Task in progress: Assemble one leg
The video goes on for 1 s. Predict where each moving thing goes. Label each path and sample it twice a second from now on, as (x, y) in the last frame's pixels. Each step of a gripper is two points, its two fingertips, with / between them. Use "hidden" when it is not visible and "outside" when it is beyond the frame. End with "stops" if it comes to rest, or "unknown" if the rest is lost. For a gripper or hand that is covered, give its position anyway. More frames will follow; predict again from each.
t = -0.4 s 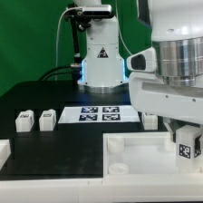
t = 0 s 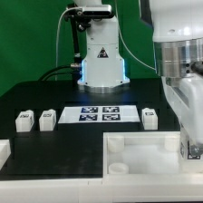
gripper: (189, 142)/(195, 150) (191, 142)/(189, 150) (191, 138)/(189, 153)

